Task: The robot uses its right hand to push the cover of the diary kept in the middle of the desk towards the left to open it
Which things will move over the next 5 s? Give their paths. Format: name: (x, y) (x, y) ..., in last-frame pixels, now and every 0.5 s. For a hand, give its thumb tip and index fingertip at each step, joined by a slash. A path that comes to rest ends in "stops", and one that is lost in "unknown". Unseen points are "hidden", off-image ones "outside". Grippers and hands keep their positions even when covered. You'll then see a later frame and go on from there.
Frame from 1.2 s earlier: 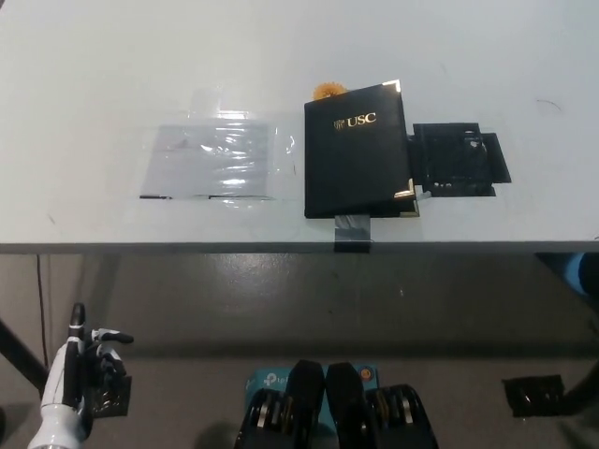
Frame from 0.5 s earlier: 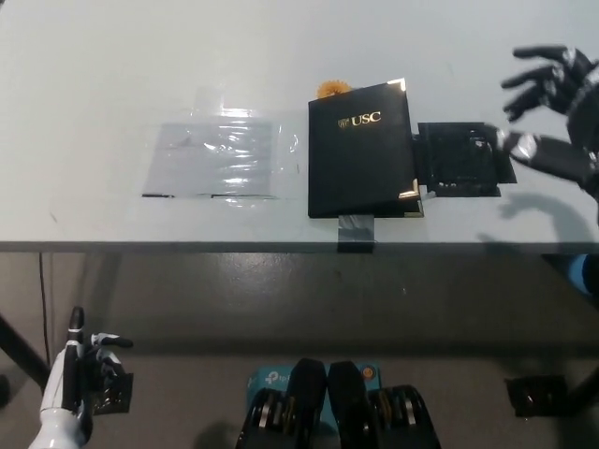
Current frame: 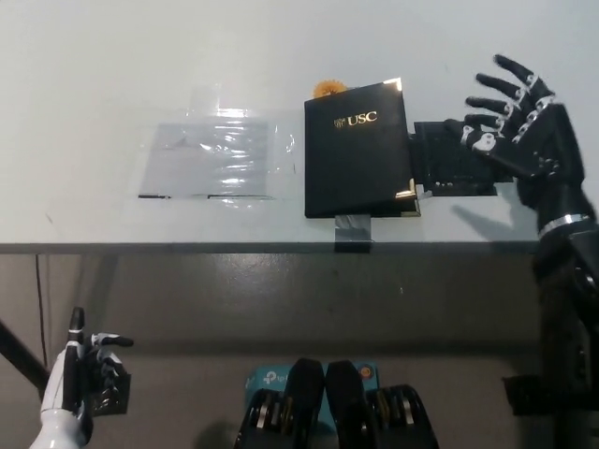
black diary with gold corners: (359, 151) (359, 151) (357, 151) (351, 151) (341, 149) (327, 149) (313, 152) (310, 157) (309, 161) (308, 160) (307, 156)
left robot hand: (132, 342)/(78, 309) (135, 346)/(80, 312) (136, 347)/(81, 313) (137, 348)/(81, 314) (140, 350)/(85, 316) (146, 348)/(92, 314) (151, 346)/(98, 312) (163, 342)/(114, 304) (172, 342)/(125, 300) (173, 340)/(127, 298) (170, 341)/(123, 301)
right robot hand: (446, 123)/(495, 58) (418, 156)/(459, 140) (405, 167)/(428, 171) (379, 166)/(408, 166) (331, 162)/(375, 152) (279, 159)/(329, 137) (196, 166)/(259, 126) (206, 193)/(261, 138) (219, 215)/(264, 149) (219, 206)/(262, 140) (241, 149)/(294, 88)

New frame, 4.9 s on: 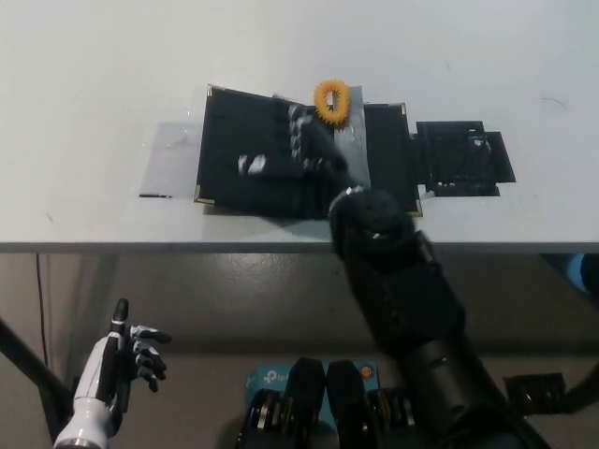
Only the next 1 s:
left robot hand: (170, 340)/(123, 300) (169, 348)/(124, 306) (157, 351)/(109, 313)
right robot hand: (226, 164)/(278, 102) (303, 92)/(356, 33) (508, 146)/(580, 65)

